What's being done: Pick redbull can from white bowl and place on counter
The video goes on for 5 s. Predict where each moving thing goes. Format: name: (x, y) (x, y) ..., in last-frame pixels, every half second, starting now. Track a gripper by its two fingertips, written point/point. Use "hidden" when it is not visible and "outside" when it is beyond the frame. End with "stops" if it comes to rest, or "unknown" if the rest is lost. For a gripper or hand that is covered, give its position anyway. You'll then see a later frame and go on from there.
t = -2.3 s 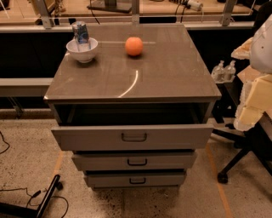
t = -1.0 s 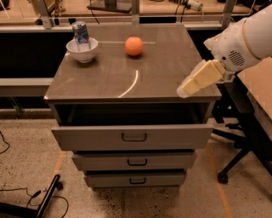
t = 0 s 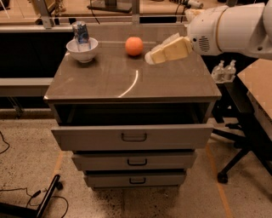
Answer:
robot gripper: (147, 59)/(186, 11) (139, 60)/(180, 16) (128, 50)/(173, 12) (116, 32)/(162, 1) (105, 19)/(149, 0) (85, 18)/(125, 0) (80, 16)/(119, 0) (72, 26)/(108, 0) (67, 34)/(101, 5) (64, 38)/(97, 11) (61, 40)/(95, 15)

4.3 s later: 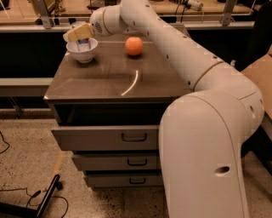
Red Bull can: (82, 39) (82, 39) (82, 39) (81, 39) (77, 40) (74, 40) (74, 40) (74, 39) (81, 29) (94, 20) (109, 24)
robot gripper: (65, 37)/(98, 9) (62, 39)/(96, 14) (59, 41)/(94, 18) (58, 41)/(90, 22) (62, 38)/(81, 26) (64, 36)/(74, 29) (63, 36)/(74, 29) (63, 35)/(74, 28) (71, 25)/(82, 19) (84, 15)/(94, 9) (100, 18)/(108, 12)

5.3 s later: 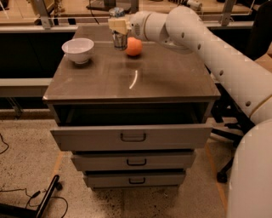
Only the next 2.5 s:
Red Bull can: (119, 29) (127, 45) (131, 56) stops
robot gripper: (110, 23)/(118, 17) (118, 40)/(125, 33) (124, 52)/(130, 44) (124, 53)/(132, 44) (124, 54)/(134, 44) (124, 55)/(136, 43)

